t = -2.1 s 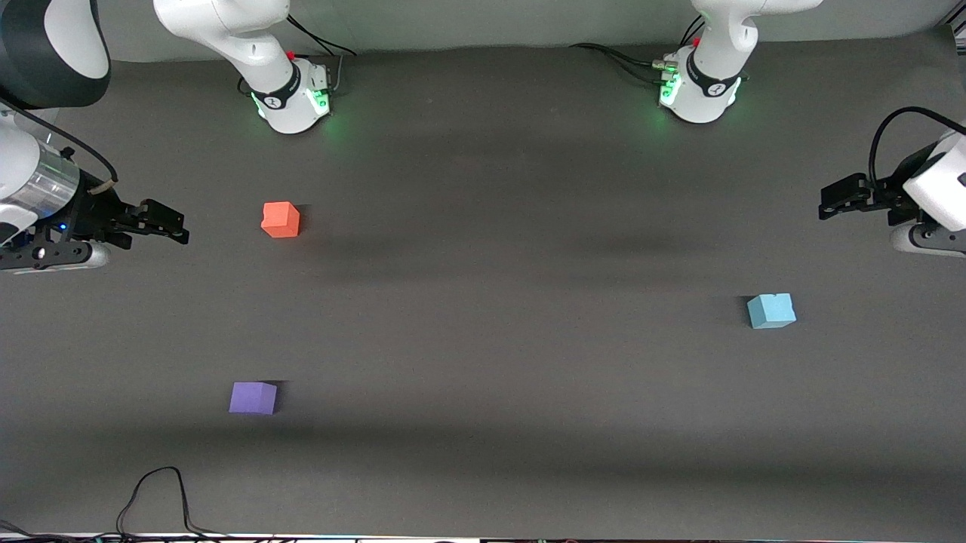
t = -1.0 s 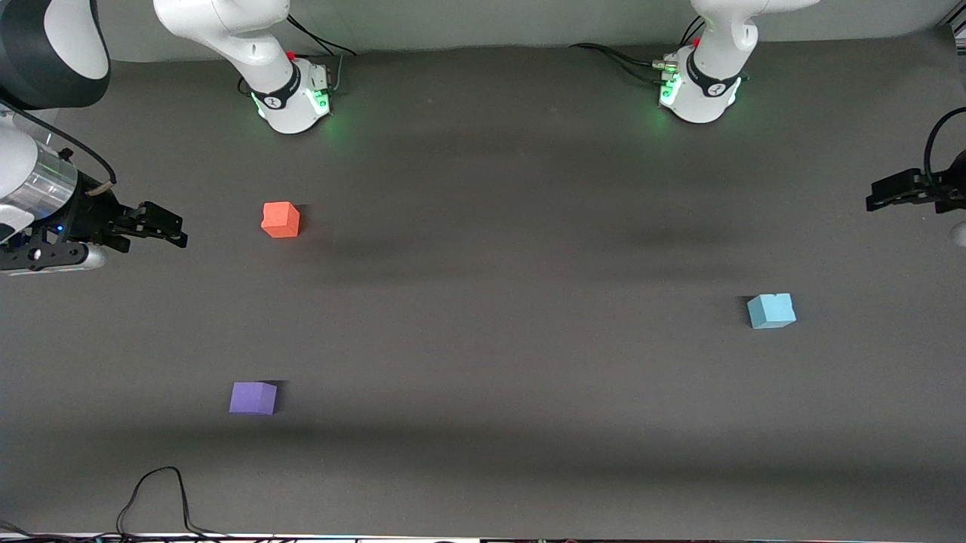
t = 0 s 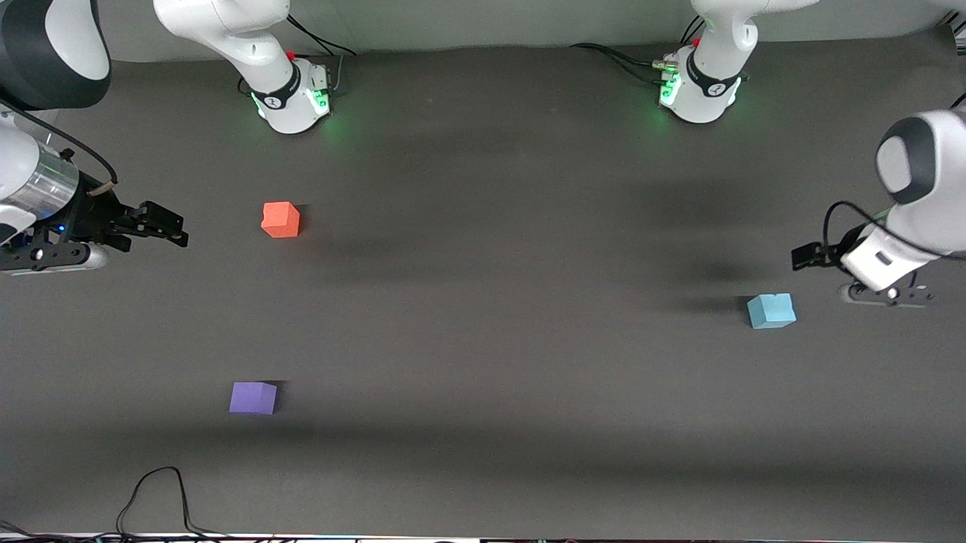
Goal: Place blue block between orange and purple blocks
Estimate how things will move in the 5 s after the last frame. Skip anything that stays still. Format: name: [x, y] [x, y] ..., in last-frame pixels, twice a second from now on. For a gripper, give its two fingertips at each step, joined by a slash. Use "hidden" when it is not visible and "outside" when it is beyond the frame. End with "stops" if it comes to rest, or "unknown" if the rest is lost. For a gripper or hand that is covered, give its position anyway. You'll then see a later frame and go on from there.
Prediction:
light blue block: [771, 311] [771, 311] [771, 311] [771, 311] [781, 310] [736, 298] [619, 286] [512, 275] [493, 269] stops
robot's left gripper: [797, 265]/[846, 268] [773, 298]/[817, 300] [751, 301]/[793, 304] [756, 304]/[783, 305] [788, 304]/[817, 306] [704, 284]/[734, 284] [556, 270]/[583, 267] [493, 272]/[517, 271] [478, 264]/[503, 264] [473, 271]/[513, 270] [610, 299]/[658, 294]
robot's right gripper: [132, 246]/[184, 242] [132, 246]/[185, 242] [133, 246]/[185, 241] [133, 246]/[185, 241] [133, 246]/[185, 241] [133, 246]/[185, 241] [133, 246]/[185, 241] [133, 245]/[185, 241] [133, 245]/[185, 241] [138, 245]/[190, 240] [244, 242]/[294, 237]

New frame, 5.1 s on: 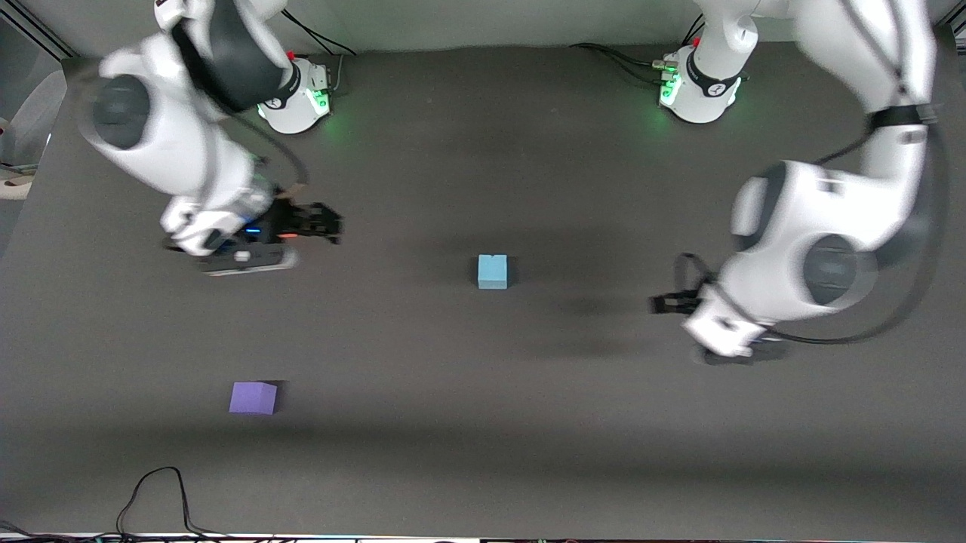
light blue block: [492, 271] [492, 271] [492, 271] [492, 271] [492, 271] [484, 272] [433, 280] [323, 296] [254, 301] [266, 303] [273, 305]
robot's left gripper: [661, 307]/[711, 302] [819, 291]/[876, 289] [856, 245]/[920, 243] [837, 233]/[902, 234] [827, 227]/[892, 228] stops
robot's right gripper: [285, 245]/[335, 239] [425, 265]/[470, 258] [460, 286]/[501, 280] [469, 283]/[508, 282] [474, 272]/[512, 271] [478, 272]/[503, 272] [411, 282]/[440, 282] [305, 290]/[336, 289] [230, 302]/[257, 299] [261, 304]/[284, 299] [255, 307]/[288, 300]

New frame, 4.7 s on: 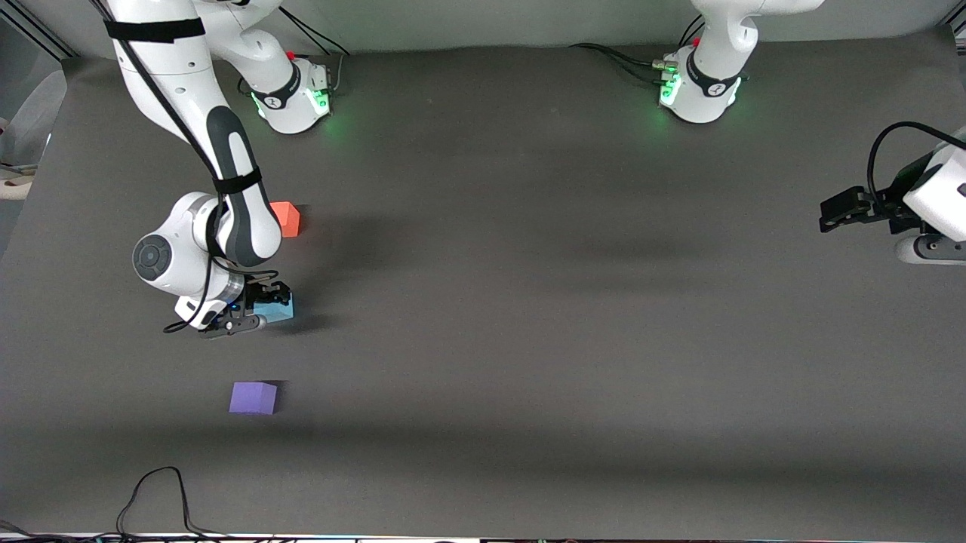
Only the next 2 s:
robot's right gripper: [262, 305]/[285, 300] [251, 312]/[287, 304] [197, 312]/[233, 303] [135, 293]/[179, 285] [94, 225]/[148, 215]

